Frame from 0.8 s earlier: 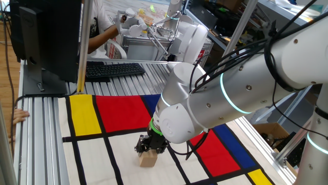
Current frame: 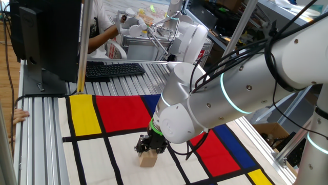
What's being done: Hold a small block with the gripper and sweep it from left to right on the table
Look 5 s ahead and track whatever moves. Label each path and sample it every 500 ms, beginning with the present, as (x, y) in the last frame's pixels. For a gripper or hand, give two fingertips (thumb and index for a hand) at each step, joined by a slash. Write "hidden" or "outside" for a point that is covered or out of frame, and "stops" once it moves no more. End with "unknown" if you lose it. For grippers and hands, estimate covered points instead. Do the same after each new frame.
human hand on the right: (124, 17)/(126, 18) (124, 17)/(126, 18) (124, 17)/(126, 18) (124, 17)/(126, 18) (124, 17)/(126, 18) (124, 17)/(126, 18) (124, 16)/(126, 17) (124, 16)/(126, 17) (125, 14)/(128, 15) (127, 11)/(130, 12) (129, 9)/(131, 11)
gripper: (141, 155)/(153, 156) (141, 155)/(153, 155) (141, 155)/(153, 155) (141, 155)/(153, 155) (140, 155)/(153, 155) (140, 155)/(153, 156) (140, 155)/(153, 156) (139, 154)/(155, 155) (138, 149)/(160, 151) (143, 146)/(164, 148) (146, 147)/(164, 148)

